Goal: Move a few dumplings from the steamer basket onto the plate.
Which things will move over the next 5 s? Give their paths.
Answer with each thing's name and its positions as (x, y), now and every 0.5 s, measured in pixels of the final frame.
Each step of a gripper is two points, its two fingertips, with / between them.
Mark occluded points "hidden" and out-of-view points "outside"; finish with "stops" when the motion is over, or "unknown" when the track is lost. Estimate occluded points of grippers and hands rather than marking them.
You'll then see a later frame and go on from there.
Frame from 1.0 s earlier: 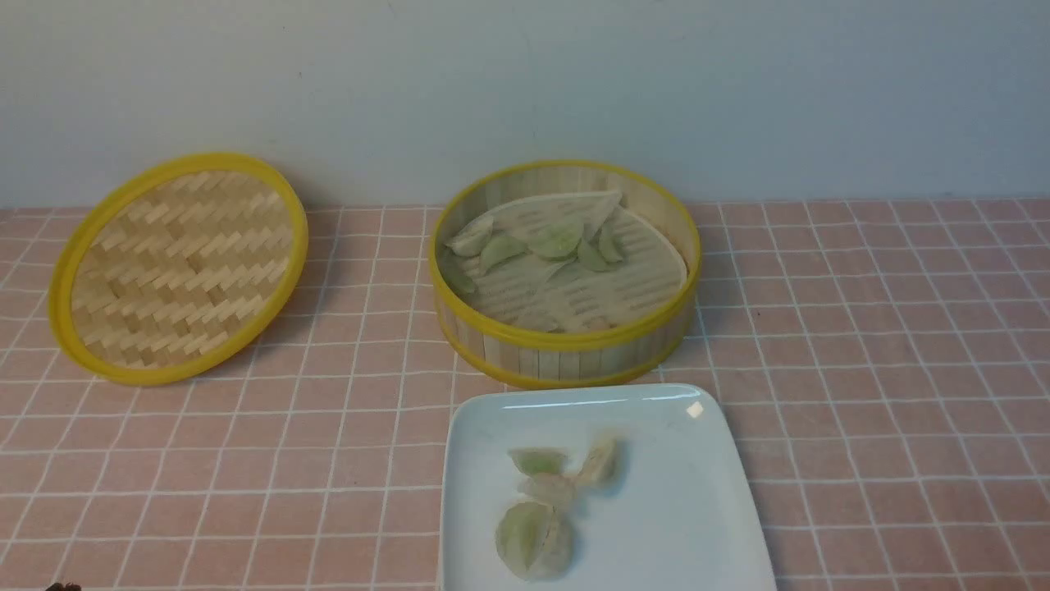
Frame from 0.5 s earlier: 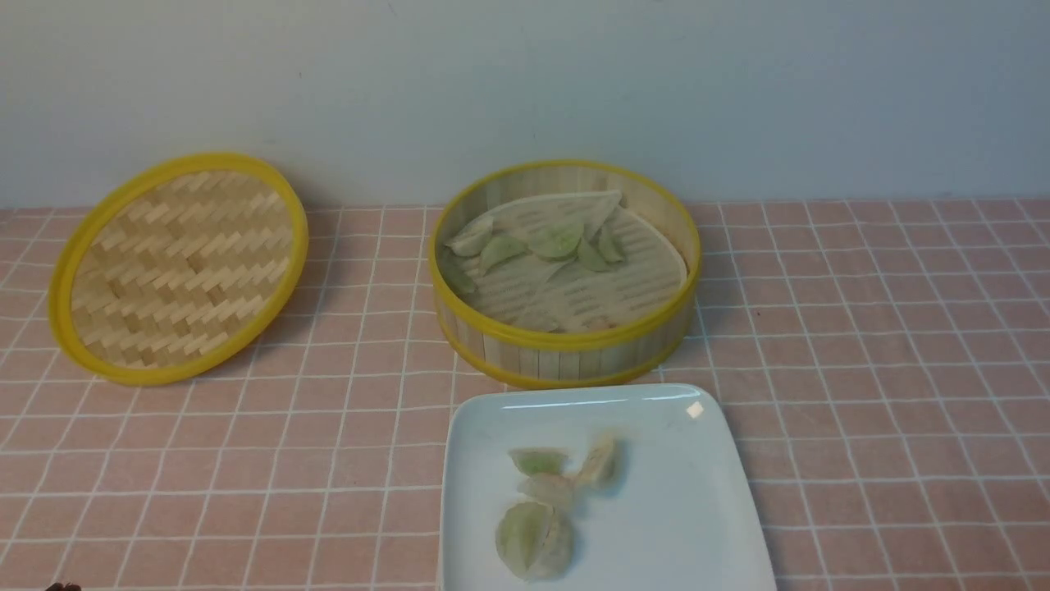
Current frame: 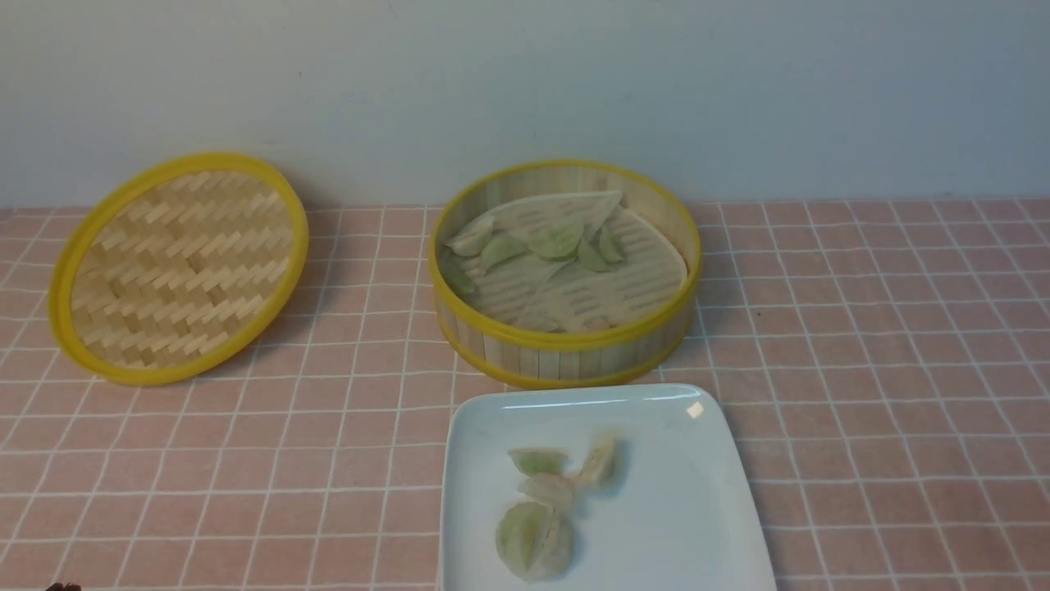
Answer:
small green dumpling: (610, 245) (610, 245) (610, 245) (610, 245) (610, 245) (608, 238) (621, 295) (665, 462) (682, 506) stops
robot's right gripper: outside outside (972, 156)/(972, 156) (730, 191)/(731, 191) (611, 211)/(640, 203) (605, 250)/(636, 239) (593, 152)/(614, 147) (653, 485)/(676, 474) (568, 312)/(627, 283) (577, 267)/(611, 245) (584, 192)/(597, 186)

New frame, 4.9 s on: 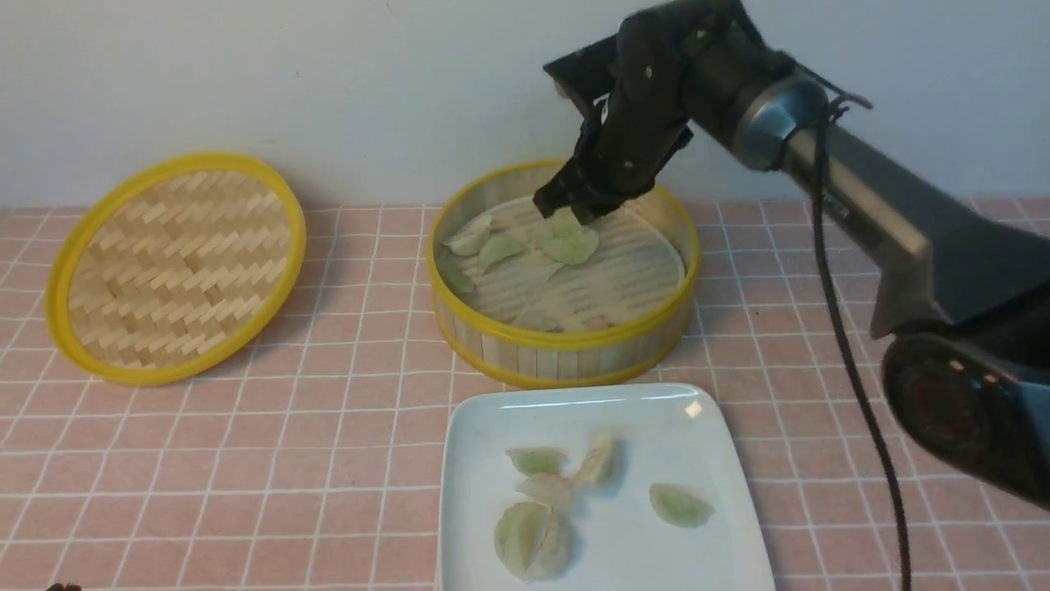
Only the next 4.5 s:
small green dumpling: hidden (640, 520) (619, 538) stops
robot's right gripper: (585, 212)/(596, 206) (631, 472)/(645, 465) (599, 479)/(647, 455) (958, 135)/(959, 135) outside outside outside outside outside outside

